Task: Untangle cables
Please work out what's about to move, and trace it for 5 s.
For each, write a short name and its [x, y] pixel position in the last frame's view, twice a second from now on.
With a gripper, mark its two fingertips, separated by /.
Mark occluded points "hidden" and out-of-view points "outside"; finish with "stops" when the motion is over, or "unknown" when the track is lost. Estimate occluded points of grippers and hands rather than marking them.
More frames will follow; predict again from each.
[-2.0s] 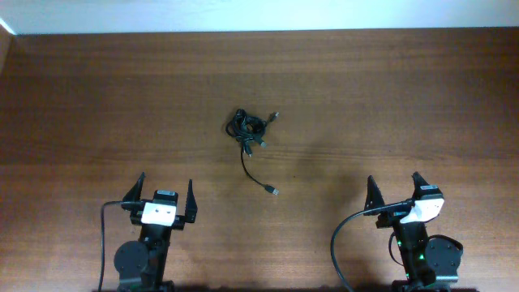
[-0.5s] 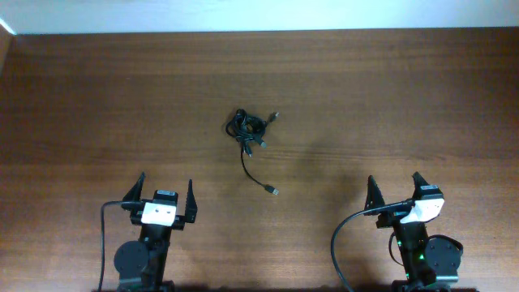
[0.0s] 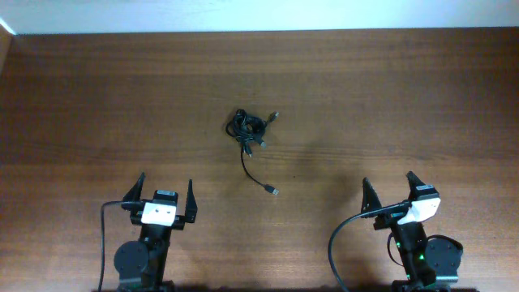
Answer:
tangled black cable bundle: [250, 134] [250, 134] [250, 134] [250, 134] [250, 134] [247, 136] [263, 116] [294, 94] [309, 93] [315, 95] [321, 98]
robot's left gripper: [145, 175]/[189, 181] [134, 164]/[183, 173] [158, 131]/[199, 145] [165, 108]/[201, 110] [215, 117]/[234, 113] [223, 134]/[236, 132] [226, 141]/[226, 141] [299, 87]/[299, 87] [311, 98]/[312, 98] [307, 104]/[308, 104] [308, 90]/[308, 90]
robot's right gripper: [366, 179]/[407, 173] [359, 184]/[399, 172] [364, 169]/[404, 159] [345, 123]/[377, 123] [345, 124]/[375, 124] [345, 128]/[375, 129] [345, 128]/[375, 129] [340, 101]/[362, 105] [321, 88]/[336, 92] [322, 105]/[329, 110] [326, 100]/[327, 100]

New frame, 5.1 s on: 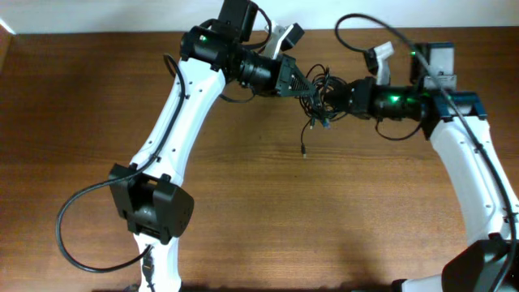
tangled black cable bundle: [322, 98] [299, 101] [258, 138] [257, 138] [262, 138] [274, 140] [325, 100] [316, 97] [319, 98] [319, 87] [317, 77]
robot's left gripper: [310, 88]/[310, 88] [287, 89]/[287, 89] [261, 124]/[293, 139] [240, 122]/[254, 124] [243, 126]/[255, 125] [261, 133]/[268, 133] [317, 94]/[317, 94] [326, 70]/[326, 70] [311, 97]/[311, 97] [310, 82]/[310, 82] [309, 64]/[309, 64]
robot's right gripper: [330, 98]/[330, 99] [360, 97]/[375, 109] [366, 105]/[386, 117] [366, 109]/[386, 122] [367, 111]/[388, 124] [367, 112]/[388, 126] [360, 111]/[378, 124] [347, 94]/[354, 99] [351, 91]/[363, 94] [337, 86]/[355, 89] [351, 73]/[361, 77]

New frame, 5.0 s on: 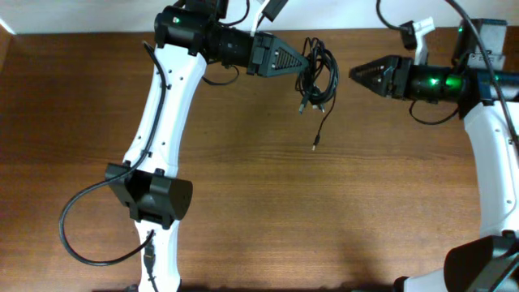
tangled black cable bundle: [317, 77] [309, 84] [309, 79] [318, 84] [319, 87] [321, 94] [284, 100] [249, 98] [306, 93] [302, 74] [305, 86]
robot's left gripper: [309, 64]/[309, 64] [307, 71]/[307, 71] [301, 66]/[301, 66] [317, 73]/[317, 73] [315, 74]/[315, 74] [316, 81]/[316, 81] [275, 87]/[275, 87] [241, 97]/[241, 97] [296, 79]/[296, 79] [305, 70]/[305, 70] [267, 76]/[271, 76]
robot's right gripper: [351, 73]/[361, 77] [325, 79]/[330, 75] [366, 64]/[372, 68] [321, 79]/[332, 78] [324, 80]/[332, 79] [328, 74]/[335, 75] [379, 88]/[379, 88] [385, 86]/[403, 92] [307, 89]/[322, 93] [295, 69]/[303, 71] [376, 55]/[376, 55]

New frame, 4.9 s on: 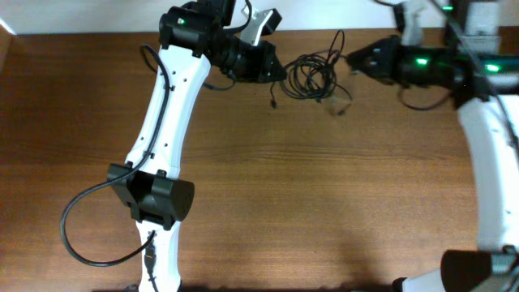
tangled black cable bundle: [314, 77] [268, 120] [268, 120] [268, 121] [294, 89] [321, 76] [323, 68] [307, 85] [301, 103] [336, 99] [329, 95]
robot's left gripper: [283, 75]/[285, 75] [250, 82]/[258, 83] [264, 127]/[273, 131] [264, 129]/[271, 134] [288, 114]/[289, 114] [321, 82]/[321, 82] [322, 62]/[322, 62] [294, 55]/[294, 55] [310, 98]/[310, 98] [329, 85]/[329, 85] [289, 83]/[289, 83]
robot's right gripper: [352, 59]/[352, 59] [387, 74]/[392, 79] [398, 92]/[415, 101] [398, 96]/[416, 105] [396, 96]/[414, 104] [347, 74]/[359, 75] [315, 65]/[317, 67] [376, 80]/[376, 80] [387, 107]/[411, 118] [334, 93]/[353, 98] [380, 95]/[381, 95]

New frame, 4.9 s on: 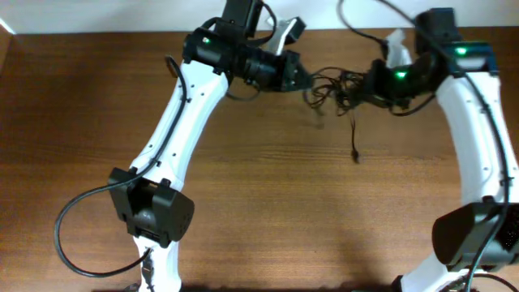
tangled black cable bundle: [338, 91] [294, 109] [249, 128] [275, 147] [278, 149] [281, 149] [279, 151] [290, 138] [305, 122] [311, 112] [324, 92]
robot's left gripper: [312, 83]/[312, 83] [248, 98]/[248, 98] [250, 91]/[250, 91] [254, 90]/[283, 96] [251, 124]/[263, 125] [255, 143]/[263, 142] [261, 143]/[261, 143] [271, 166]/[271, 166] [296, 85]/[296, 85] [309, 94]/[309, 94] [287, 127]/[301, 132]
robot's right gripper: [355, 94]/[355, 94] [434, 111]/[434, 111] [406, 112]/[415, 116] [389, 108]/[407, 115] [389, 110]/[408, 117] [390, 110]/[408, 117] [390, 110]/[409, 118] [390, 110]/[409, 118] [328, 81]/[345, 82] [330, 71]/[332, 71] [336, 50]/[336, 50]

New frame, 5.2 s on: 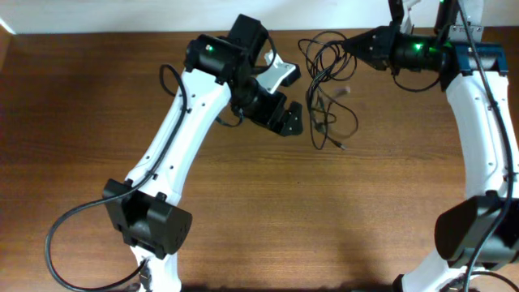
tangled black cable bundle: [328, 84] [325, 113] [318, 118] [315, 108] [313, 107] [319, 109] [286, 129] [253, 150] [253, 150] [254, 150] [261, 107]
robot's left gripper: [267, 118]/[300, 130] [272, 55]/[294, 68] [318, 91]/[324, 96] [315, 96]/[315, 96] [311, 83]/[311, 83] [318, 86]/[318, 86] [271, 93]/[271, 93] [239, 114]/[262, 124] [243, 115]/[252, 117] [243, 135]/[243, 135] [256, 73]/[256, 73]
robot's right gripper: [344, 45]/[344, 45] [326, 88]/[326, 88] [325, 76]/[325, 76] [397, 50]/[398, 52] [324, 79]/[343, 83] [328, 74]/[343, 81] [373, 80]/[384, 86] [377, 92]/[392, 99] [380, 94]/[395, 102] [381, 95]/[397, 102] [373, 96]/[388, 102]

